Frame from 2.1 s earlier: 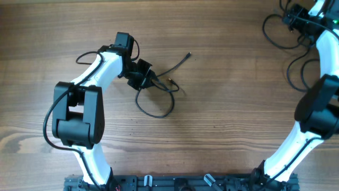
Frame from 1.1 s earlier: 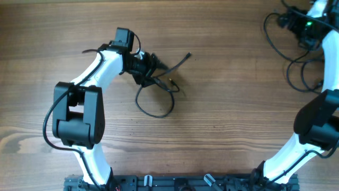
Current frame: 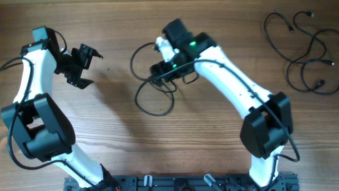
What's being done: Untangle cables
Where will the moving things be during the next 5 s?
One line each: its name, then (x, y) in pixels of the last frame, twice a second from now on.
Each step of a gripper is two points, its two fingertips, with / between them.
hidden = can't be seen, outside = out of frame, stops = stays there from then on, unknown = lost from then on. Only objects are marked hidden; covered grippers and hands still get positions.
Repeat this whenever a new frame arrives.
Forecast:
short black cable: (161, 89) (161, 89) (161, 89) (161, 89) (161, 89) (160, 88) (159, 87) hidden hidden (273, 54) (274, 60)
robot's right gripper: (151, 82)/(171, 73) (137, 102)/(152, 92) (131, 108)/(140, 100) (130, 105)/(137, 99) (133, 101)/(139, 96) (132, 101)/(136, 98) (133, 98)/(133, 98) (157, 60)/(157, 60) (241, 24)/(242, 24) (295, 21)/(295, 21) (285, 36)/(285, 36)

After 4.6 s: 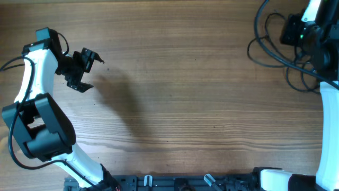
short black cable: (273, 54) (274, 61) (276, 69) (276, 74) stops
robot's right gripper: (291, 22)/(291, 22) (286, 41)/(286, 41) (298, 60)/(298, 60) (300, 67)/(302, 66) (265, 66)/(292, 64) (249, 28)/(280, 23) (239, 36)/(272, 24) (236, 44)/(267, 34) (222, 64)/(249, 50) (224, 103)/(251, 89) (224, 108)/(250, 96)

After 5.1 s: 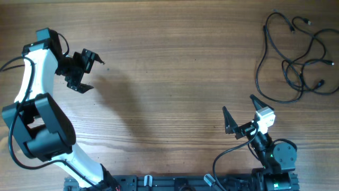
robot's left gripper: (94, 86)/(103, 63) (94, 86)/(103, 63) (77, 83)/(89, 60) (57, 56)/(82, 38) (79, 74)/(107, 69) (85, 93)/(112, 89) (87, 97)/(113, 94) (87, 99)/(113, 97) (91, 102)/(115, 100) stops

